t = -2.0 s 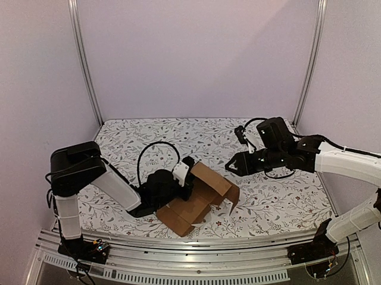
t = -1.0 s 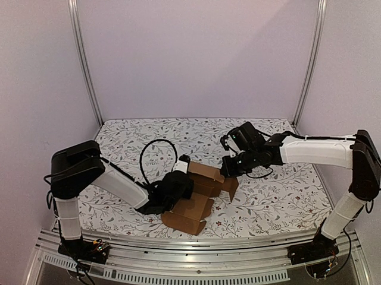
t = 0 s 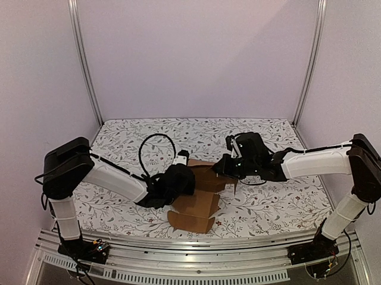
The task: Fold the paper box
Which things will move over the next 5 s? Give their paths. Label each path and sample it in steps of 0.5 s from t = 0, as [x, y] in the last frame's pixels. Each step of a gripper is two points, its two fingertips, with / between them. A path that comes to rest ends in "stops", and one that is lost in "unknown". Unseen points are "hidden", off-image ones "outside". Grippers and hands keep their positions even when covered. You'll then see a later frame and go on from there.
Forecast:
brown cardboard box: [199, 192] [198, 188] [195, 179] [190, 160] [192, 152] [192, 150] [192, 150] [193, 151] [194, 154] [195, 156] [190, 165]
robot's left gripper: [189, 176]/[190, 176] [188, 171]/[189, 171] [184, 162]/[184, 162] [177, 150]/[177, 150] [182, 148]/[182, 148] [185, 150]/[186, 149] [188, 150]/[188, 150] [190, 150]/[190, 150] [192, 147]/[193, 147] [191, 143]/[191, 143] [180, 148]/[181, 148]
robot's right gripper: [212, 168]/[212, 168] [212, 161]/[212, 161] [221, 147]/[222, 147] [237, 145]/[237, 144] [219, 156]/[219, 156] [212, 145]/[212, 145] [208, 141]/[209, 140] [207, 147]/[207, 147] [212, 151]/[212, 151] [225, 166]/[230, 159] [240, 178]/[246, 166]

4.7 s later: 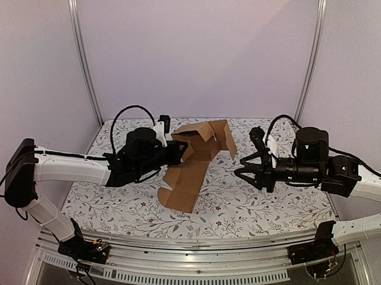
brown cardboard box: [193, 160] [188, 170] [186, 174] [186, 173] [183, 173] [182, 173] [180, 173] [179, 174] [183, 175] [189, 175] [194, 177]
robot's left gripper: [185, 144]/[185, 144] [179, 151]/[180, 152] [181, 156]/[181, 156] [181, 154]/[181, 154] [179, 153]/[179, 153] [175, 152]/[176, 152] [174, 151]/[174, 151] [172, 153]/[172, 153] [172, 154]/[173, 154] [173, 156]/[179, 157] [172, 160]/[189, 164]
robot's right gripper: [234, 173]/[240, 162] [243, 168]/[252, 155] [228, 170]/[236, 158] [217, 168]/[224, 159] [206, 167]/[213, 159] [202, 165]/[210, 158] [196, 160]/[206, 153] [192, 156]/[202, 150] [195, 152]/[201, 150] [200, 150]/[201, 149] [200, 150]/[200, 150]

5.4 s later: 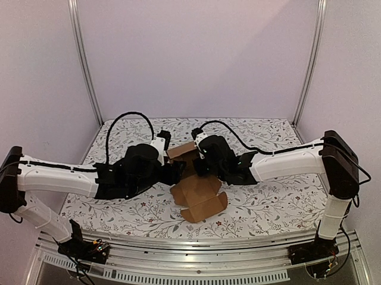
brown cardboard box: [195, 182] [195, 194] [194, 198] stops
robot's left gripper: [169, 160]/[186, 164] [166, 157]/[173, 159] [180, 170]/[180, 170] [182, 172]/[182, 172] [182, 172]/[182, 172] [182, 172]/[182, 172] [182, 171]/[182, 171] [181, 171]/[181, 171] [181, 165]/[181, 165] [161, 173]/[161, 173] [161, 198]/[161, 198]
robot's right gripper: [198, 155]/[199, 154] [192, 170]/[192, 170] [187, 176]/[187, 176] [184, 180]/[188, 175] [184, 175]/[185, 173] [182, 175]/[186, 172] [185, 174]/[185, 173] [186, 182]/[196, 173] [191, 182]/[199, 170] [194, 154]/[202, 143] [184, 152]/[189, 148]

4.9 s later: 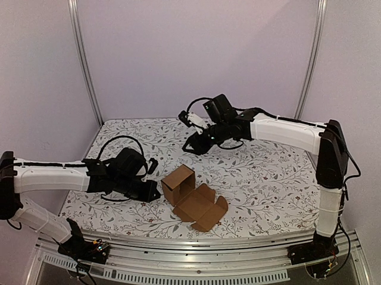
brown cardboard box: [193, 198] [193, 198] [194, 198] [194, 202] [192, 208] stops
robot's left gripper: [159, 196]/[159, 196] [164, 203]/[164, 203] [169, 196]/[169, 196] [178, 186]/[178, 186] [185, 174]/[185, 174] [162, 182]/[171, 185] [169, 188]/[180, 198] [176, 185]/[190, 197] [183, 185]/[194, 193] [190, 182]/[196, 186] [197, 184]/[197, 184]
robot's right gripper: [184, 149]/[190, 144] [180, 156]/[181, 155] [183, 161]/[183, 161] [198, 169]/[198, 169] [214, 176]/[214, 176] [219, 159]/[226, 156] [214, 159]/[225, 155] [207, 162]/[217, 158] [203, 171]/[210, 168] [199, 176]/[205, 174] [197, 176]/[203, 175]

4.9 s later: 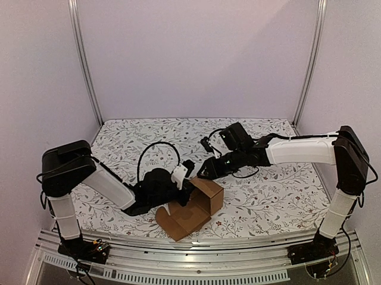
robot's left gripper: [197, 184]/[197, 184] [199, 183]/[200, 183] [197, 182]/[201, 186] [196, 185]/[203, 191] [198, 184]/[205, 191] [202, 183]/[207, 187] [204, 183]/[204, 183] [203, 182]/[205, 184] [202, 181]/[205, 184] [203, 181]/[206, 184] [206, 182]/[206, 183]

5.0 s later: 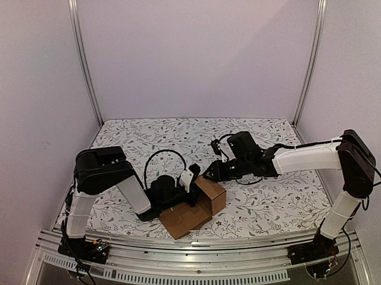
brown cardboard box: [194, 205] [193, 207] [193, 208] [193, 208] [193, 208] [191, 206] [187, 200] [189, 192] [202, 185] stops
robot's left gripper: [206, 182]/[206, 183] [198, 176]/[205, 182] [182, 182]/[190, 190] [186, 159]/[195, 167] [180, 164]/[188, 168] [168, 189]/[175, 192] [162, 203]/[168, 205] [167, 206]/[173, 207] [189, 202]/[196, 203] [187, 194]/[194, 197] [171, 167]/[180, 172]
robot's right gripper: [203, 177]/[208, 177] [203, 177]/[209, 177] [205, 179]/[214, 178] [223, 176]/[232, 174] [227, 210]/[231, 208] [218, 204]/[221, 203] [209, 183]/[213, 182] [200, 164]/[204, 165] [222, 170]/[229, 170] [235, 191]/[243, 191] [230, 193]/[236, 194]

